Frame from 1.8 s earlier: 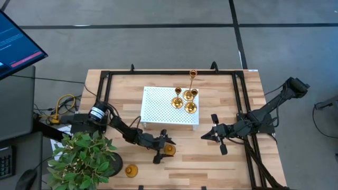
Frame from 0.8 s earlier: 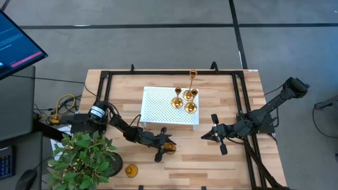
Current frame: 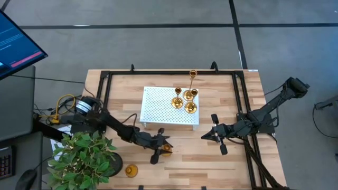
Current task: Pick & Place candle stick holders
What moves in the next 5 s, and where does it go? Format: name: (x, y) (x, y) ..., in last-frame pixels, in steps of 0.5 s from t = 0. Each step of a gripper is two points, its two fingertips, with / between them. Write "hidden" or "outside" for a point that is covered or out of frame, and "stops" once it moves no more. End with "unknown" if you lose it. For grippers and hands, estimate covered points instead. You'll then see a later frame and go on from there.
amber glass candle holder: (166, 150) (164, 144) (160, 109) (157, 101) (155, 93) (154, 94) (154, 95) stops
left gripper: (173, 147)/(172, 153) (170, 139)/(170, 146) (163, 102)/(164, 108) (159, 94)/(162, 98) (156, 86)/(161, 89) (155, 86)/(161, 89) (155, 86)/(161, 90) (155, 85)/(161, 91) (156, 93)/(160, 100) (158, 115)/(157, 122) (154, 135)/(153, 138)
right gripper: (201, 137)/(201, 138) (201, 137)/(201, 138) (201, 137)/(201, 138) (201, 137)/(201, 138) (201, 137)/(201, 138) (201, 137)/(201, 138) (201, 137)/(201, 138) (201, 137)/(201, 138) (201, 137)/(201, 138) (201, 137)/(201, 138) (188, 143)/(188, 144)

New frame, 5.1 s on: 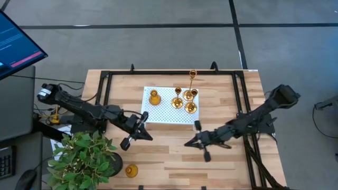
amber glass candle holder: (132, 170) (132, 170) (132, 170) (132, 170) (132, 170) (132, 170) (133, 169) (138, 164) (146, 156) (159, 148) (168, 146)
left gripper: (153, 139)/(152, 140) (143, 155)/(142, 156) (138, 152)/(135, 164) (135, 151)/(130, 169) (135, 155)/(131, 170) (139, 158)/(131, 172) (139, 158)/(132, 171) (140, 159)/(137, 166) (147, 154)/(146, 157) (162, 145)/(160, 147) (169, 141)/(169, 147)
right gripper: (184, 144)/(184, 146) (166, 160)/(167, 161) (154, 162)/(154, 163) (147, 163)/(147, 165) (147, 163)/(148, 165) (149, 161)/(149, 162) (150, 161)/(150, 162) (151, 162)/(151, 164) (153, 161)/(153, 162) (162, 156)/(162, 157) (173, 153)/(173, 154)

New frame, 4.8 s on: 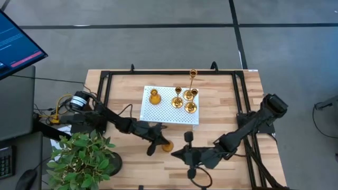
left gripper: (170, 142)/(168, 145) (168, 138)/(169, 150) (163, 138)/(166, 155) (156, 142)/(161, 156) (154, 142)/(159, 156) (152, 143)/(158, 155) (152, 144)/(156, 154) (154, 146)/(155, 152) (157, 147)/(156, 148) (160, 145)/(160, 147) (164, 141)/(163, 147)
right gripper: (171, 154)/(171, 155) (176, 153)/(176, 154) (183, 149)/(183, 150) (189, 140)/(190, 142) (192, 131)/(192, 133) (194, 125)/(194, 127) (197, 128)/(197, 129) (201, 130)/(201, 132) (208, 132)/(208, 134) stops

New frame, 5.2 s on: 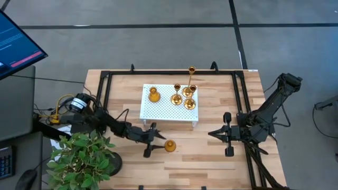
amber glass candle holder: (170, 146) (170, 146) (170, 146) (170, 145) (170, 145) (170, 145) (167, 145) (164, 140) (164, 119) (165, 111) (168, 109)
left gripper: (166, 139)/(165, 147) (168, 139)/(165, 150) (172, 138)/(170, 150) (177, 139)/(176, 150) (177, 140)/(177, 148) (177, 141)/(176, 147) (175, 140)/(174, 146) (172, 136)/(172, 141) (171, 112)/(172, 118) (171, 103)/(173, 109) (171, 101)/(174, 107)

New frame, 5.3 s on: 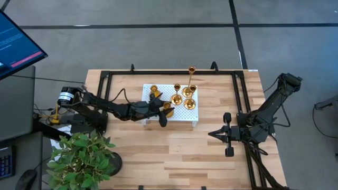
left gripper: (172, 102)/(175, 108) (172, 102)/(175, 108) (171, 101)/(175, 108) (171, 100)/(175, 108) (171, 99)/(175, 108) (167, 114)/(168, 125) (163, 129)/(161, 142) (161, 138)/(157, 152) stops

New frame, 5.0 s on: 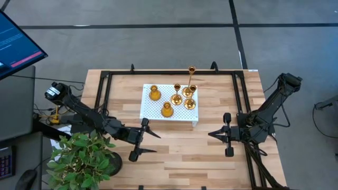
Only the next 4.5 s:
left gripper: (161, 138)/(157, 152) (161, 139)/(157, 150) (157, 140)/(157, 141) (145, 120)/(145, 121) (144, 122)/(144, 123) (137, 113)/(137, 114) (128, 111)/(128, 112) (128, 117)/(128, 119) (134, 122)/(134, 123) (135, 122)/(135, 123)

